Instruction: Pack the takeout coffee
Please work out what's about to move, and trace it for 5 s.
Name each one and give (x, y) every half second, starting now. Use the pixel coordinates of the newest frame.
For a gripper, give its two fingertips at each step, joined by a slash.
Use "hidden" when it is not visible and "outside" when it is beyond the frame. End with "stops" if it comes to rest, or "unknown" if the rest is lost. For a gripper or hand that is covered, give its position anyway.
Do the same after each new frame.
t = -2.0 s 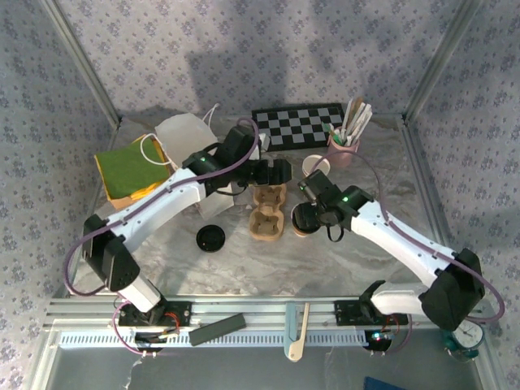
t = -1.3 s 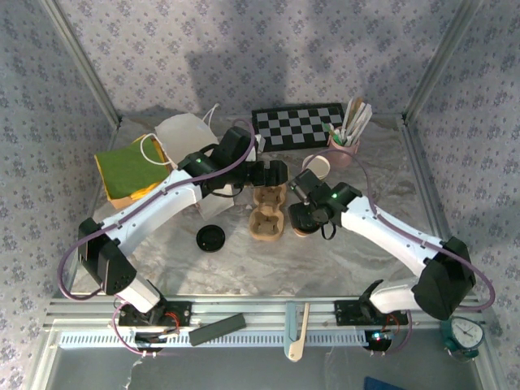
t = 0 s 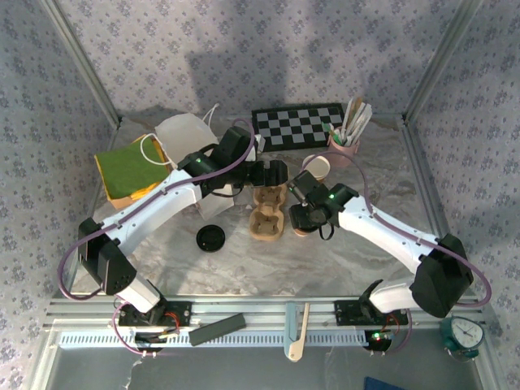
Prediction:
black cup lid: (306, 219) (312, 224) (318, 238) (327, 255) (331, 262) (331, 262) (331, 258) (332, 252) (332, 246) (330, 221) (325, 182)
robot's left gripper: (256, 179)/(284, 175) (257, 179)/(284, 175) (257, 179)/(284, 176) (257, 179)/(284, 176) (257, 179)/(284, 176) (256, 180)/(284, 177) (256, 179)/(284, 176) (256, 180)/(283, 176) (254, 181)/(282, 178) (262, 175)/(288, 168) (294, 156)/(308, 142)
robot's right gripper: (298, 218)/(317, 214) (296, 216)/(316, 211) (297, 215)/(317, 211) (301, 216)/(321, 212) (323, 237)/(338, 237) (340, 258)/(349, 261) (342, 262)/(349, 265) (342, 263)/(348, 265) (342, 262)/(343, 262) (342, 221)/(342, 221) (333, 163)/(333, 163)

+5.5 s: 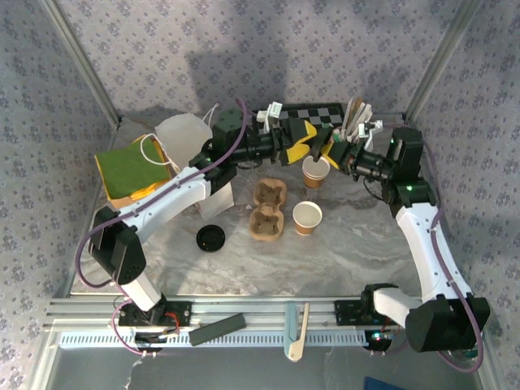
black cup lid: (320, 144) (319, 143) (318, 143) (310, 156) (305, 175) (306, 200) (308, 211) stops
robot's left gripper: (309, 148)/(315, 132) (315, 149)/(319, 134) (315, 148)/(318, 134) (305, 160)/(312, 148) (293, 169)/(309, 167) (293, 192)/(310, 201) (295, 201)/(312, 211) (298, 207)/(314, 217) stops
robot's right gripper: (322, 151)/(322, 151) (318, 151)/(318, 151) (318, 150)/(318, 150) (327, 149)/(334, 164) (341, 171)/(359, 189) (343, 192)/(364, 210) (338, 198)/(360, 214) stops

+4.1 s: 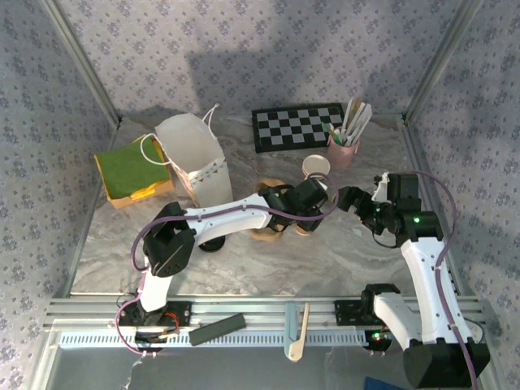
robot's left gripper: (299, 207)/(314, 217) (301, 207)/(317, 217) (301, 207)/(317, 218) (299, 207)/(315, 218) (299, 207)/(316, 219) (296, 206)/(316, 220) (296, 199)/(319, 214) (280, 194)/(298, 197) (286, 202)/(302, 204) (286, 207)/(301, 209) (286, 208)/(299, 210)
robot's right gripper: (336, 200)/(358, 216) (336, 200)/(358, 216) (335, 199)/(358, 215) (334, 200)/(356, 216) (333, 200)/(356, 216) (332, 201)/(355, 216) (332, 201)/(354, 217) (323, 209)/(339, 219) (312, 213)/(326, 220) (310, 208)/(324, 214) (310, 208)/(322, 214)

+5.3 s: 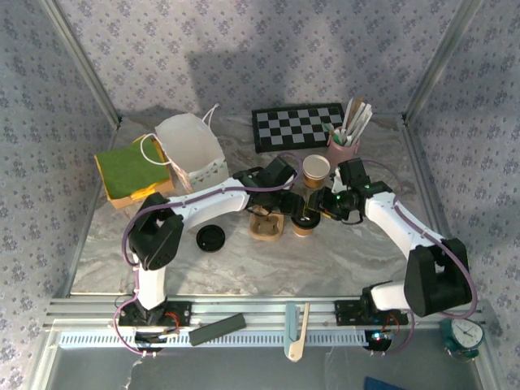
robot's right gripper: (309, 206)/(320, 212) (309, 207)/(319, 212) (307, 209)/(322, 216) (309, 223)/(322, 228) (308, 225)/(318, 229) (308, 224)/(318, 228) (316, 211)/(327, 217) (316, 214)/(324, 219) (315, 213)/(325, 218) (311, 208)/(321, 214) (310, 204)/(319, 210)

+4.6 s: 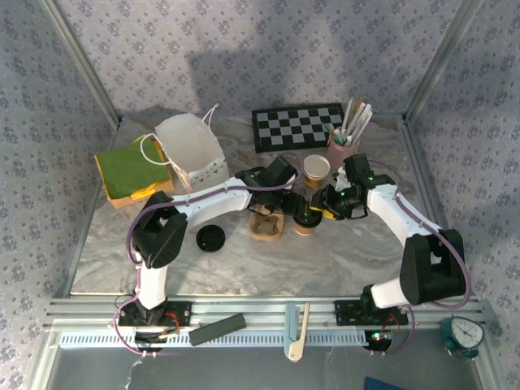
robot's left gripper: (289, 210)/(301, 212) (290, 209)/(302, 211) (289, 210)/(302, 211) (284, 210)/(301, 212) (277, 196)/(303, 199) (247, 160)/(278, 161) (239, 179)/(260, 179) (243, 216)/(253, 215) (247, 223)/(255, 222) (249, 225)/(254, 224) (251, 222)/(253, 222)
robot's right gripper: (311, 207)/(320, 213) (310, 205)/(320, 210) (311, 206)/(321, 211) (310, 201)/(326, 209) (315, 190)/(338, 201) (306, 184)/(334, 191) (294, 191)/(324, 194) (291, 198)/(322, 201) (295, 203)/(326, 206) stops

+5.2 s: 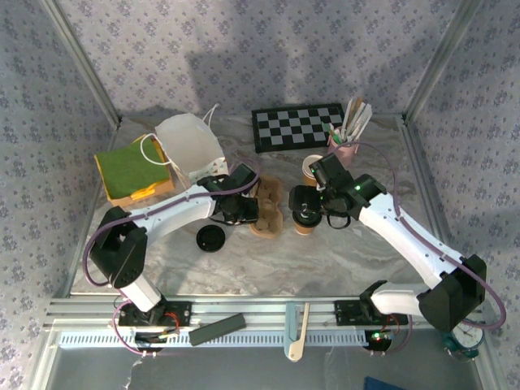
brown pulp cup carrier: (266, 206) (263, 217) (260, 227) (259, 230) (258, 231) (257, 231) (258, 231) (259, 231) (259, 223) (260, 209) (260, 195)
brown pulp cup carrier: (266, 208) (263, 218) (260, 229) (259, 232) (258, 233) (257, 233) (258, 233) (259, 233) (263, 232) (271, 230) (278, 228)
robot's left gripper: (251, 220)/(253, 220) (249, 229)/(250, 229) (241, 244)/(243, 244) (239, 248)/(242, 248) (239, 249)/(241, 249) (239, 249)/(242, 249) (238, 249)/(241, 249) (239, 246)/(244, 245) (236, 231)/(242, 230) (238, 229)/(247, 227) (233, 197)/(246, 193)
robot's right gripper: (295, 202)/(325, 207) (279, 217)/(306, 221) (275, 239)/(285, 243) (268, 241)/(277, 245) (266, 243)/(274, 247) (266, 241)/(272, 244) (265, 241)/(269, 243) (272, 243)/(273, 243) (279, 232)/(279, 232) (282, 234)/(282, 234) (276, 211)/(276, 211)

